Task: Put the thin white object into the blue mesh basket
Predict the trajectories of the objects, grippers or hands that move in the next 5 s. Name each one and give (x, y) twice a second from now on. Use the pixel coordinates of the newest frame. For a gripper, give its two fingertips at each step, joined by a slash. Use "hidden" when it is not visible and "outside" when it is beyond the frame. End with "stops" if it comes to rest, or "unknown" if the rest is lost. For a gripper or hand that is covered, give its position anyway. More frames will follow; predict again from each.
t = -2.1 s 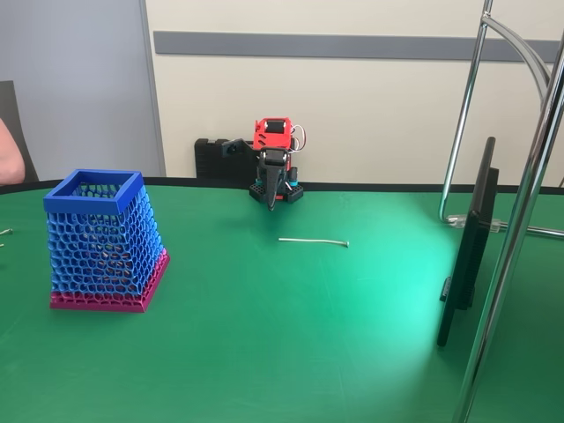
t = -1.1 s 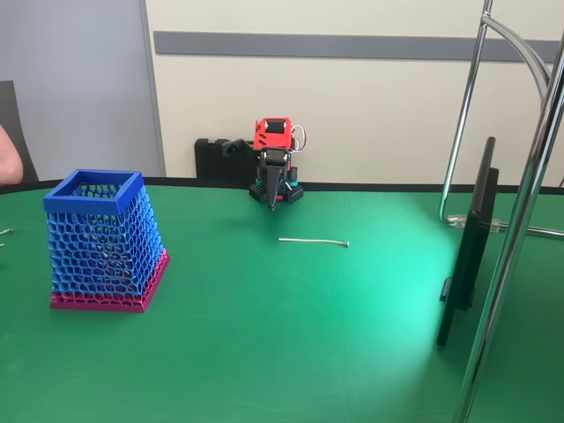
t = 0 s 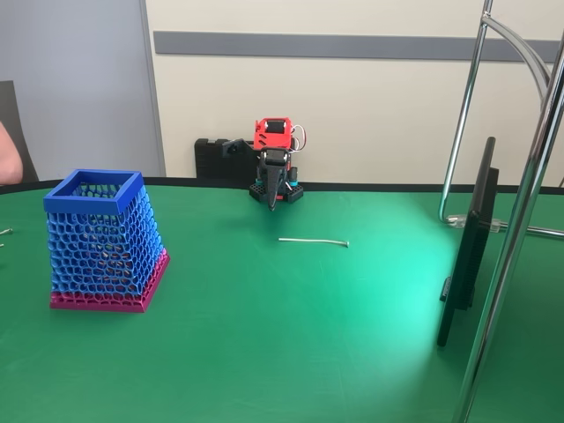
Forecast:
gripper: (272, 212)/(272, 212) (272, 212)/(272, 212) (279, 207)/(279, 207) (285, 205)/(285, 205) (292, 205)/(292, 205) (301, 214)/(301, 214) (314, 221)/(314, 221) (323, 224)/(323, 225) (331, 233)/(331, 235) (337, 237)/(336, 242) (339, 241)/(338, 247)

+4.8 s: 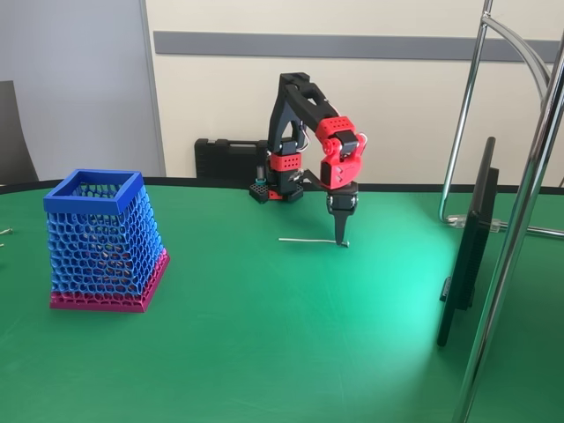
thin white stick with a small cap: (315, 241) (315, 241) (315, 242) (316, 245) (314, 241) (297, 212) (244, 173) (177, 154) (133, 155) (109, 157) (88, 163)
gripper: (338, 239)/(338, 245) (340, 243)/(339, 249) (341, 244)/(341, 247) (340, 243)/(340, 244) (341, 241)/(341, 241) (334, 210)/(334, 210) (281, 172)/(281, 172) (213, 150)/(212, 149) (149, 144)/(148, 143) (108, 143)/(107, 142) (84, 152)/(84, 152)

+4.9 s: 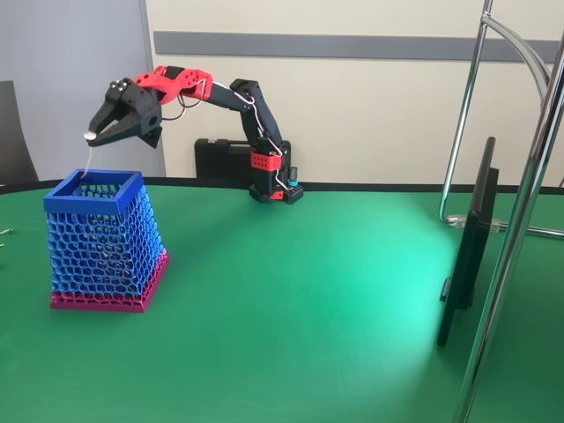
thin white stick with a small cap: (89, 157) (86, 190) hidden hidden hidden hidden hidden hidden hidden hidden hidden
gripper: (85, 143)/(85, 142) (82, 152)/(77, 149) (96, 137)/(90, 132) (167, 143)/(161, 137) (231, 166)/(229, 163) (259, 197)/(259, 197) (271, 215)/(271, 215) (273, 217)/(273, 217) (275, 214)/(275, 214) stops

